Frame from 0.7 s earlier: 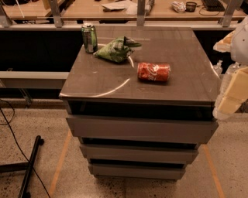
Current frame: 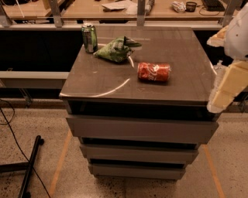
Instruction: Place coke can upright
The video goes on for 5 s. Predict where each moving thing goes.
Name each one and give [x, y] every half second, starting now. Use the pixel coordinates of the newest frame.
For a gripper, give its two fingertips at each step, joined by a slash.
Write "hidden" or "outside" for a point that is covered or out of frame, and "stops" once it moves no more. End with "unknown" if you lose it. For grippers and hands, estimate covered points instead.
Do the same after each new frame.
red coke can: [154, 72] [154, 72] [154, 72] [154, 72] [154, 72] [154, 72] [154, 72] [154, 73] [155, 73] [156, 75] [159, 74]
robot gripper: [212, 109]/[209, 42] [192, 94]/[189, 40] [172, 79]/[170, 38] [151, 70]/[150, 39] [140, 75]/[139, 46] [135, 80]/[134, 52] [136, 84]/[135, 56] [137, 86]/[137, 59] [139, 87]/[139, 63] [141, 88]/[141, 67] [144, 84]/[145, 68]

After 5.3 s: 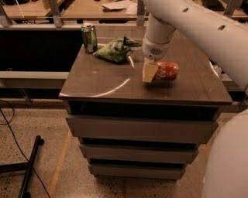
red coke can: [161, 71] [169, 63] [168, 57] [163, 52] [154, 51] [148, 60] [142, 66] [141, 69] [144, 75] stops
robot gripper: [146, 81]/[147, 65] [153, 70]/[154, 55] [154, 60]/[154, 46] [150, 50]/[150, 39] [144, 45]/[143, 35] [140, 52]/[140, 44] [135, 59]/[136, 50] [135, 63]/[135, 51] [136, 74]/[137, 52] [138, 81]/[141, 52] [149, 83]/[154, 54]

